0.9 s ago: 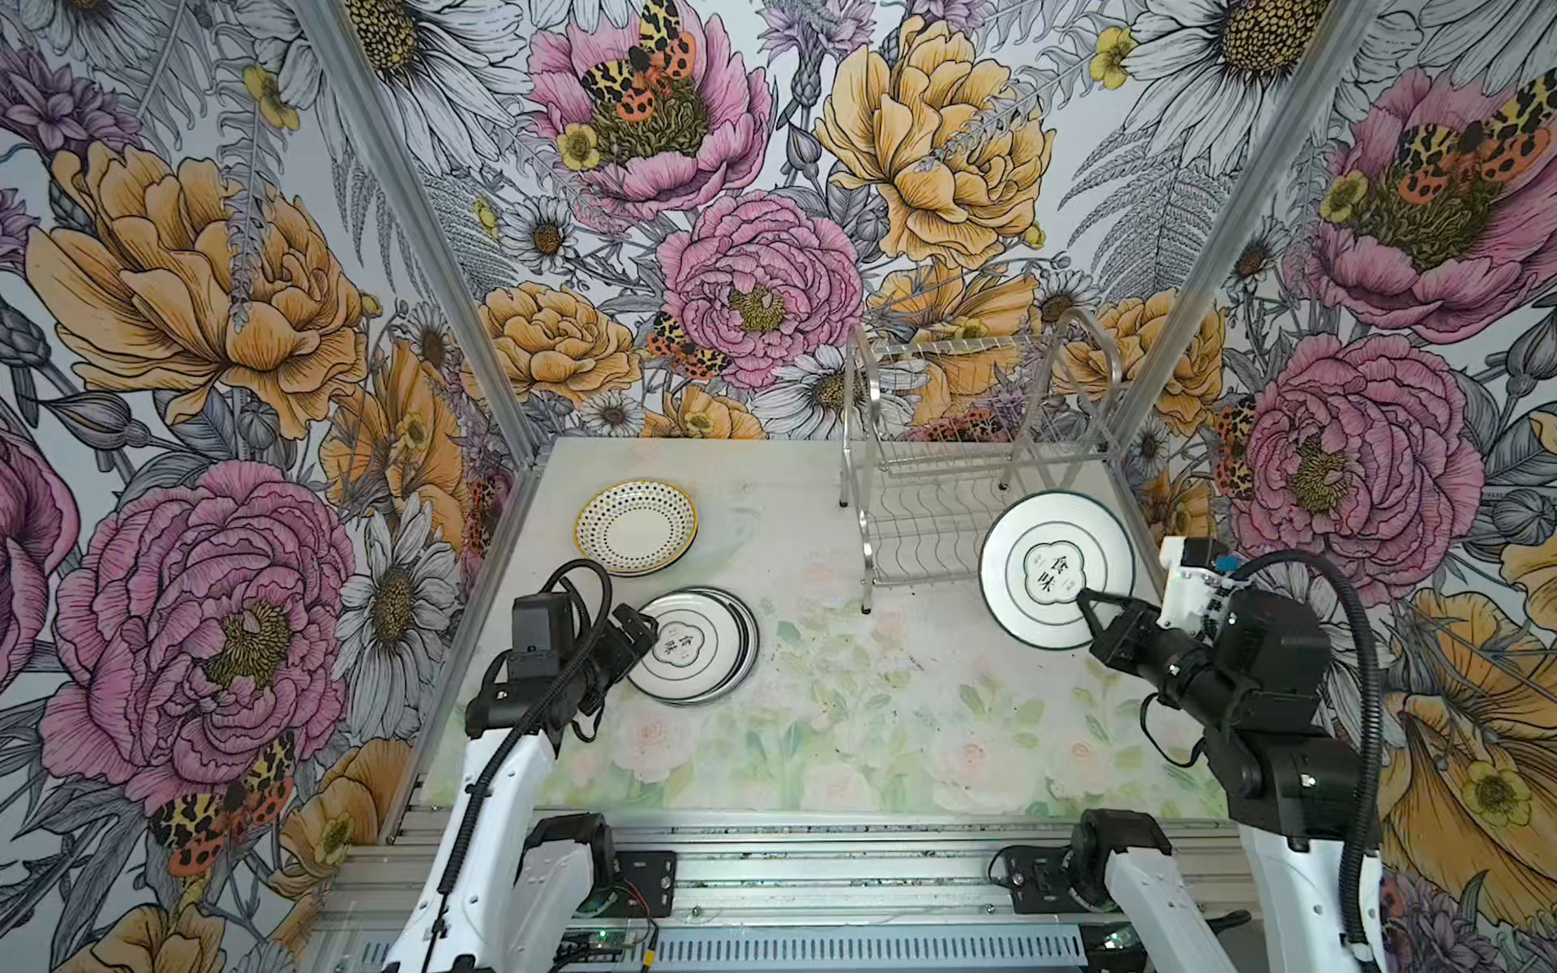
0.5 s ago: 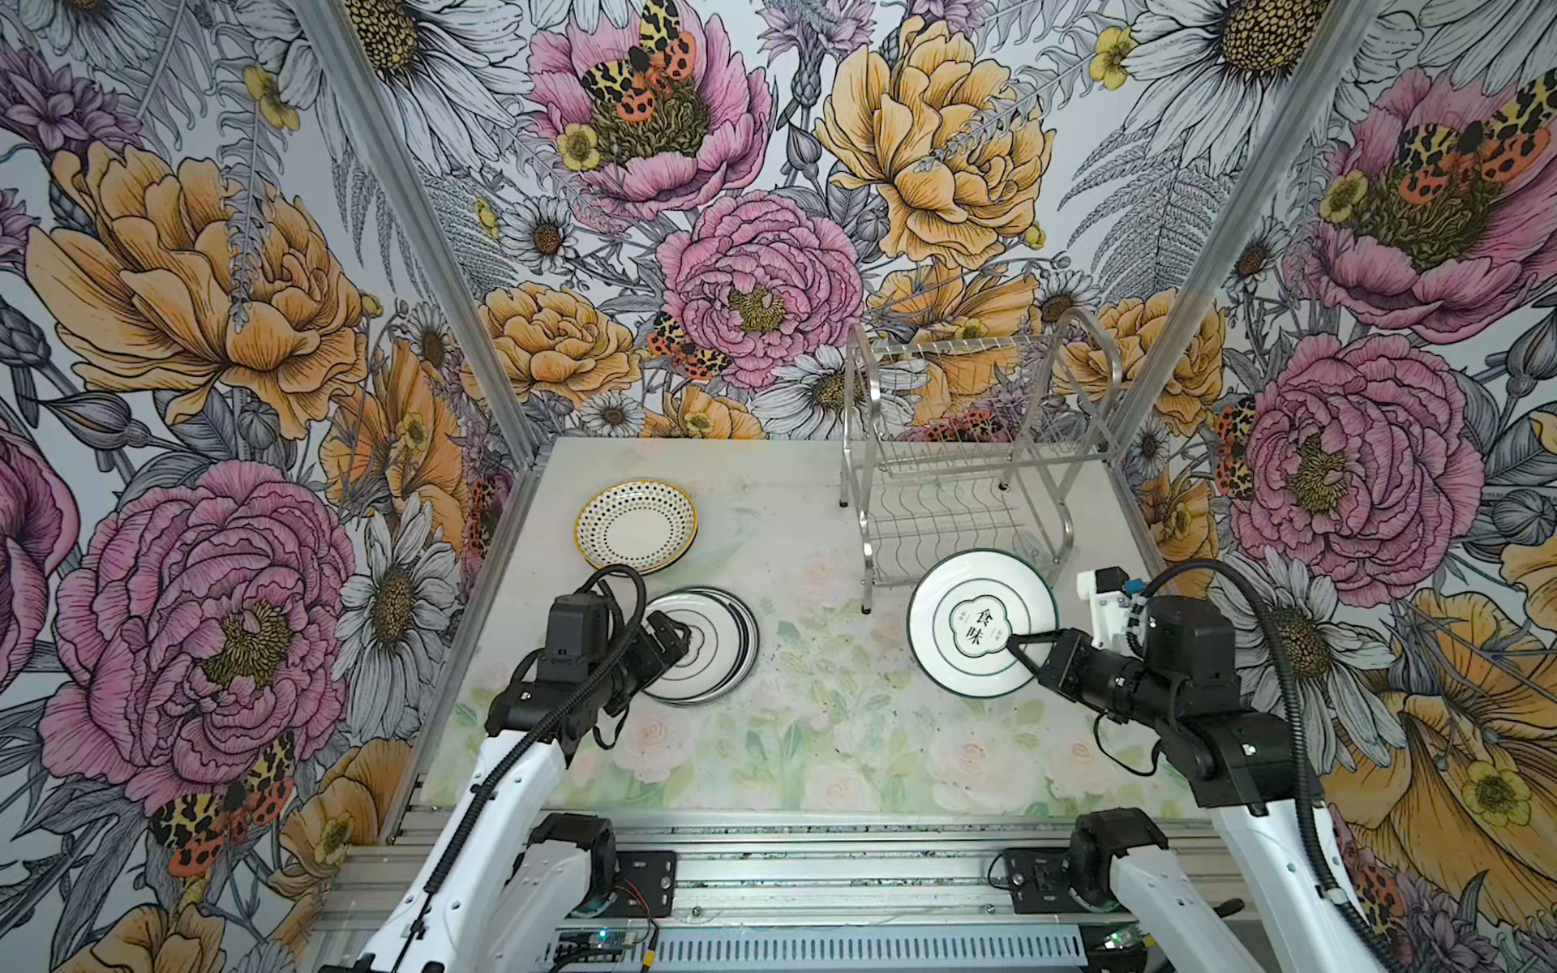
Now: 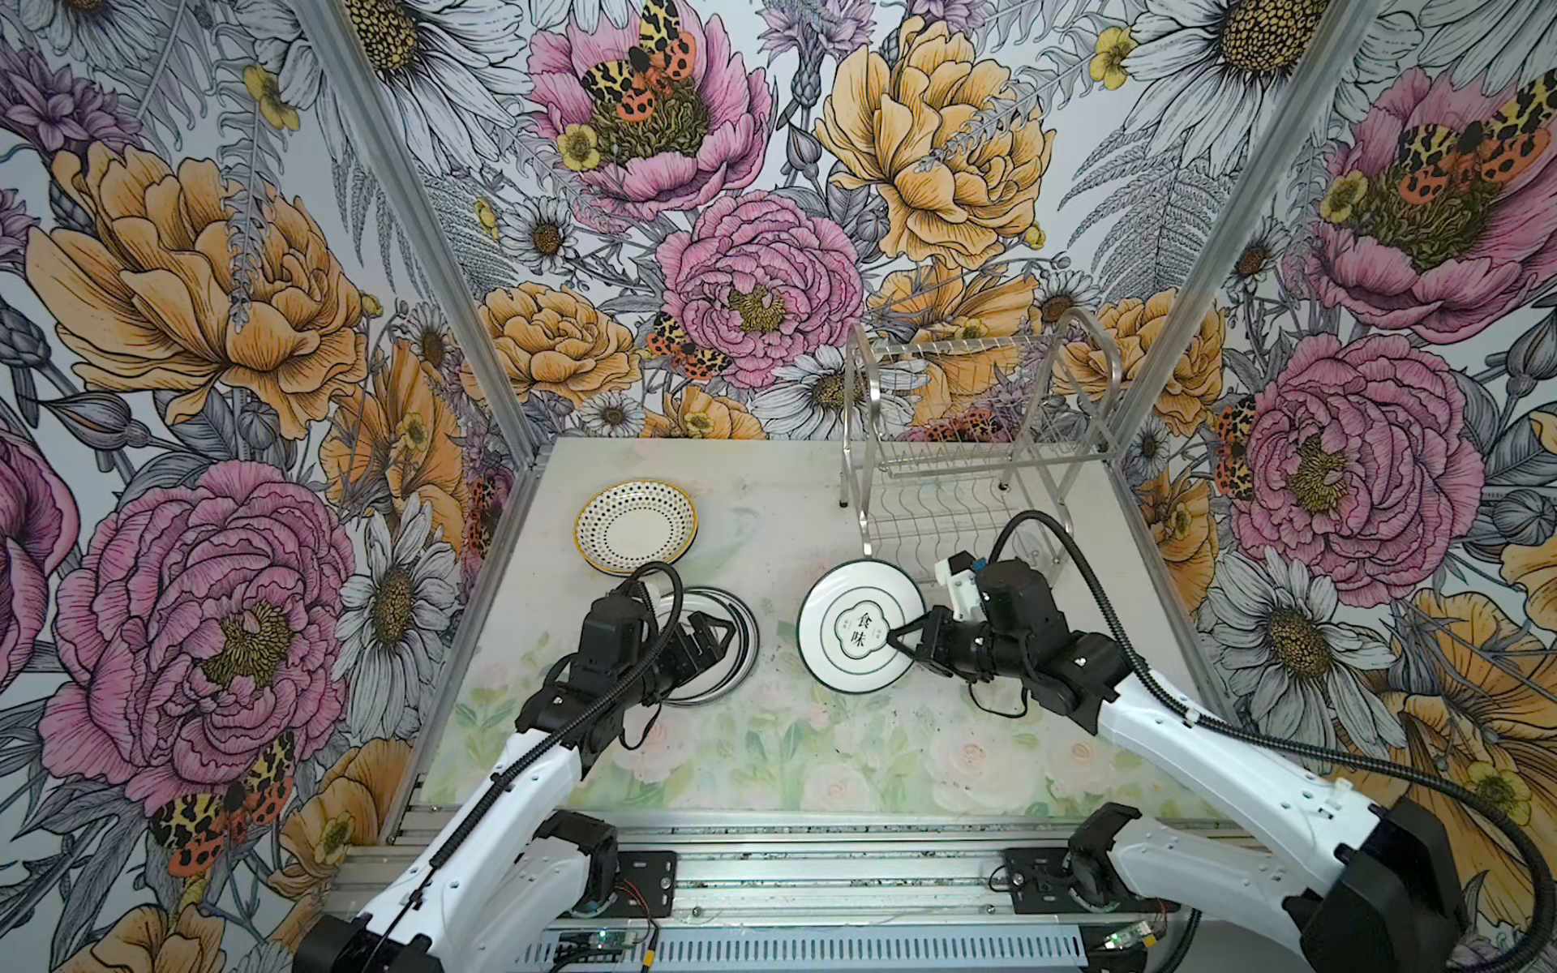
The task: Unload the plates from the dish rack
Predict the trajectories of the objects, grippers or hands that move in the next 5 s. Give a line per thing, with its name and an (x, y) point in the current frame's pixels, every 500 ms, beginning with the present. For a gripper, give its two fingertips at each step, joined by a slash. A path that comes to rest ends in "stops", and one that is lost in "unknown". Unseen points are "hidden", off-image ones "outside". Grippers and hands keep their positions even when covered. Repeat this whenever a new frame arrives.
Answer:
white plate with dark rim: (861, 625) (795, 608) (760, 616) (725, 624) (692, 639) (682, 646) stops
robot's left gripper: (691, 658)/(733, 628) (717, 639)/(749, 616) (727, 610)/(734, 604) (702, 618)/(704, 614) (655, 647)/(658, 644) (643, 659)/(654, 648) (614, 671)/(655, 628) (565, 655)/(614, 607) (575, 637)/(632, 598) (606, 656)/(664, 625) (613, 666)/(667, 640)
robot's right gripper: (890, 636)/(893, 638) (820, 620)/(822, 622) (785, 610)/(787, 612) (769, 627)/(787, 640) (827, 623)/(873, 646) (865, 619)/(916, 638) (902, 607)/(957, 627) (1028, 565)/(1103, 591) (1098, 550)/(1177, 582) (1070, 555)/(1145, 582) (1066, 557)/(1140, 584)

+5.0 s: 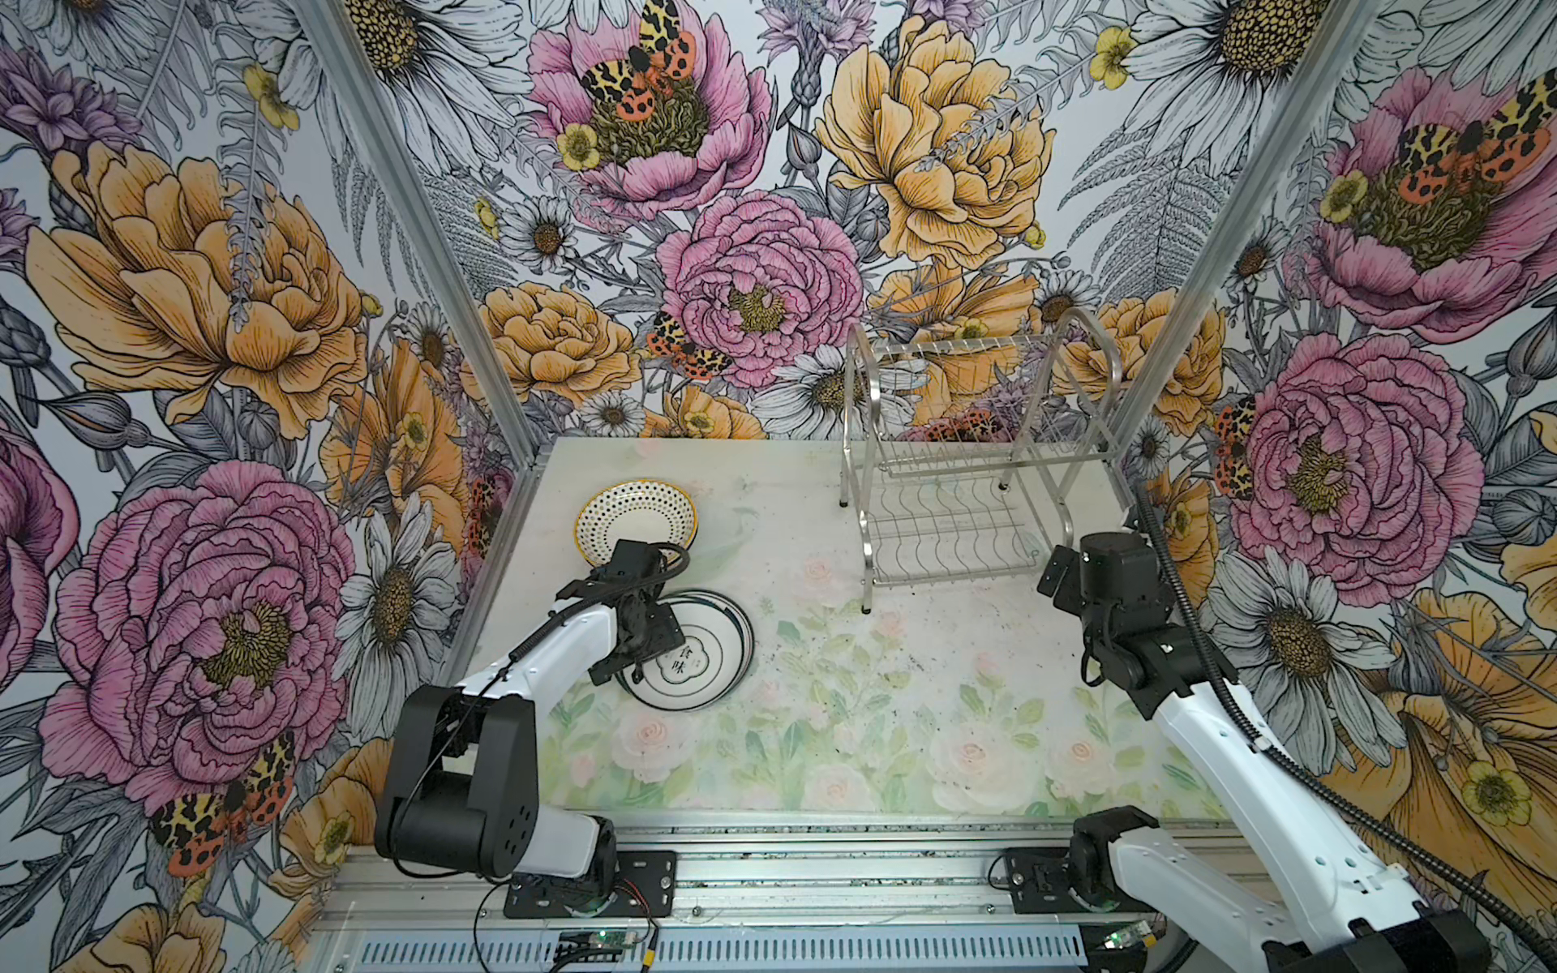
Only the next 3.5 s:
robot's left gripper: (613, 666)/(667, 640) (627, 656)/(661, 641) (622, 658)/(653, 644) (606, 663)/(639, 649) (565, 631)/(627, 595) (559, 604)/(625, 583) (560, 592)/(625, 575) (577, 579)/(640, 567)
robot's right gripper: (1066, 557)/(1140, 584) (1069, 560)/(1142, 588) (1070, 560)/(1143, 589) (1069, 559)/(1141, 589) (1061, 557)/(1134, 582) (1009, 578)/(1074, 581) (1019, 563)/(1082, 570) (1017, 566)/(1079, 571)

